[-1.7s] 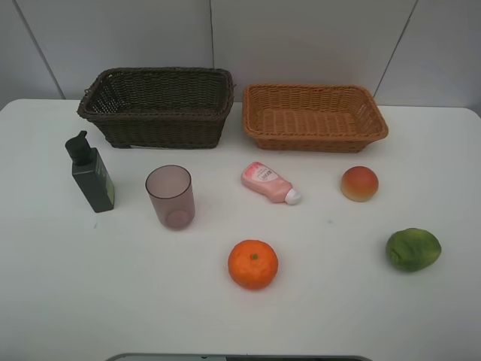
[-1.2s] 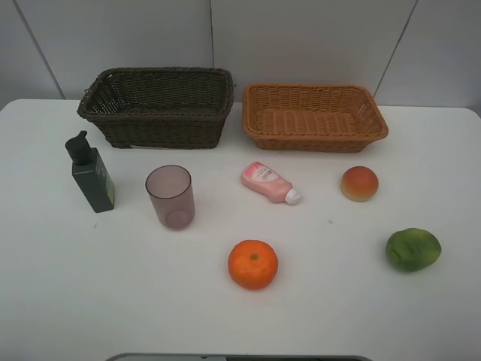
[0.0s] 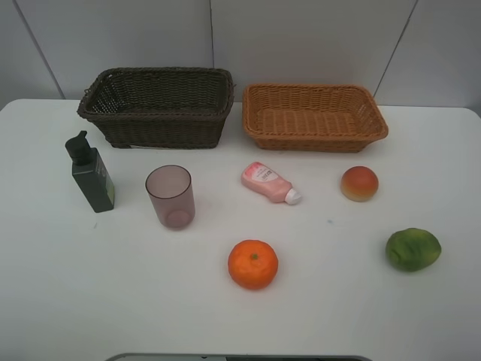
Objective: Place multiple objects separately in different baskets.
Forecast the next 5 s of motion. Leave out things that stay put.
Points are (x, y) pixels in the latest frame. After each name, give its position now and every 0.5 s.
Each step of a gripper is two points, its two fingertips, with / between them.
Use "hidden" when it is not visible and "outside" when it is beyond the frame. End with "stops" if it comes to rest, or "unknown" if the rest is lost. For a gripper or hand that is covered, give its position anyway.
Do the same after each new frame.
right gripper: outside outside (327, 149)/(379, 148) (320, 172)/(376, 167) (332, 170)/(391, 169) (342, 163)/(397, 166) (341, 170)/(392, 174) (336, 181)/(384, 185) (334, 189)/(378, 193) (337, 191)/(376, 193) (340, 190)/(376, 191)

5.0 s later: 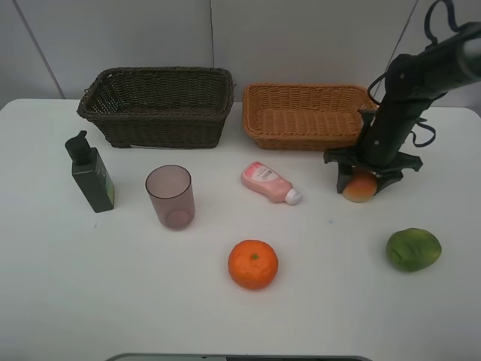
red-yellow peach: (359, 184) (357, 155) (340, 126) (323, 104) (312, 115) (308, 118) stops
right gripper: (339, 193)/(375, 193) (338, 163)/(374, 164) (321, 134)/(355, 134) (306, 113)/(338, 111) (296, 121)/(327, 119) (293, 111)/(329, 108) (292, 96)/(337, 92) (285, 85)/(338, 79) (332, 140)/(393, 138) (381, 194)/(450, 199) (392, 213)/(460, 227)

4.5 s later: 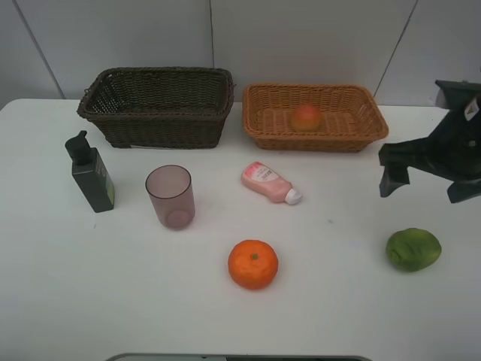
green lime: (413, 250) (413, 250) (413, 250) (413, 250) (410, 251) (408, 251) (408, 251) (403, 214) (394, 152) (377, 121) (354, 110)
right gripper: (383, 196)/(452, 202) (393, 213)/(460, 228) (385, 230)/(450, 248) (380, 246)/(443, 263) (378, 251)/(435, 264) (377, 252)/(431, 264) (377, 252)/(431, 264) (373, 216)/(425, 227) (365, 156)/(416, 165) (351, 126)/(397, 132) (332, 114)/(373, 118)

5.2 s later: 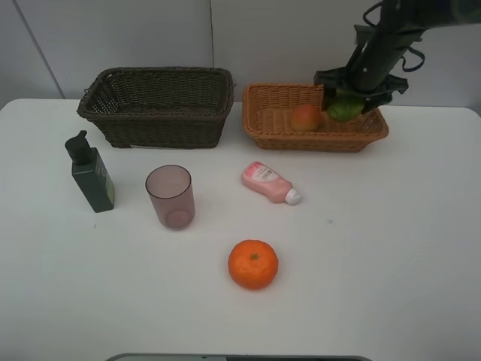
green lime: (345, 106) (344, 114) (343, 120) (340, 120) (340, 120) (340, 120) (340, 120) hidden hidden hidden hidden
orange: (253, 264) (253, 264) (253, 264) (253, 264) (253, 264) (253, 264) (253, 264) (253, 264) (251, 263) (240, 259) (240, 259)
right gripper: (324, 110)/(363, 113) (322, 112)/(365, 116) (310, 120)/(355, 122) (272, 150)/(309, 141) (261, 200)/(269, 177) (273, 248)/(255, 207) (279, 283)/(245, 230) (268, 279)/(242, 229) (264, 283)/(240, 233) (262, 289)/(239, 237) (254, 288)/(236, 237)

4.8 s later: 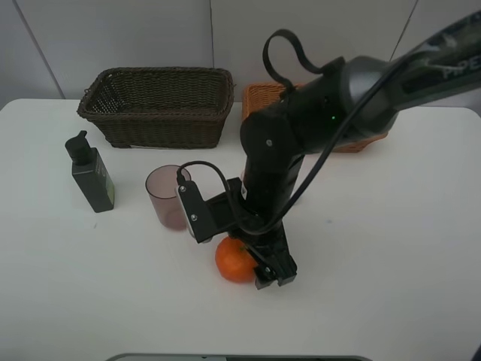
orange: (240, 259) (240, 259) (240, 259) (240, 259) (240, 260) (247, 225) (259, 155) (270, 95) (273, 104) (272, 102) (273, 115)
right gripper: (259, 288)/(238, 236) (247, 287)/(233, 238) (247, 287)/(235, 242) (247, 287)/(236, 245) (247, 288)/(237, 247) (247, 249)/(248, 215) (247, 171)/(271, 154) (249, 105)/(291, 101) (253, 111)/(292, 109) (253, 108)/(291, 107) (251, 101)/(292, 100)

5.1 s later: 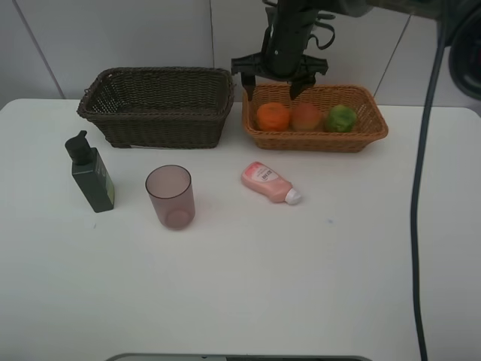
right gripper: (250, 100)/(292, 99) (270, 83)/(316, 81) (359, 85)/(417, 88) outside outside outside outside outside outside outside outside

